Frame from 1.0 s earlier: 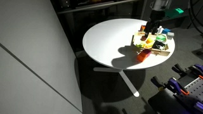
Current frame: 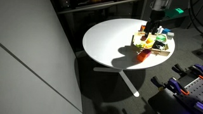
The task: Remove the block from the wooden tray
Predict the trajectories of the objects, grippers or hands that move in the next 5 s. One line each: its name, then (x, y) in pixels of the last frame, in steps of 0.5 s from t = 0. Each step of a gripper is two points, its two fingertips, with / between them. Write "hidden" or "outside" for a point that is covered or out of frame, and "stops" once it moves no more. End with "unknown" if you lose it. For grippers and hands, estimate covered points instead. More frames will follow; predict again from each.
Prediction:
black block with letter A: (159, 45) (159, 45) (159, 45) (159, 45) (159, 45) (159, 45) (159, 45) (159, 45) (158, 43) (153, 38) (144, 38)
black robot gripper: (146, 37)/(153, 34) (146, 38)/(153, 34) (149, 39)/(156, 35) (154, 39)/(161, 35) (155, 40)/(163, 36) (156, 42)/(163, 38) (158, 43)/(163, 41) (159, 43)/(162, 41) (159, 40)/(161, 39) (153, 35)/(155, 34) (144, 35)/(147, 34)

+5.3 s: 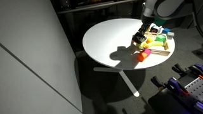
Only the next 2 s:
black block with letter A: (139, 38) (130, 43) (127, 49) (123, 52) (119, 54)
black robot gripper: (140, 35)/(142, 34) (132, 40)/(135, 38) (131, 44)/(135, 39) (134, 42)/(141, 39) (136, 41)/(147, 38)

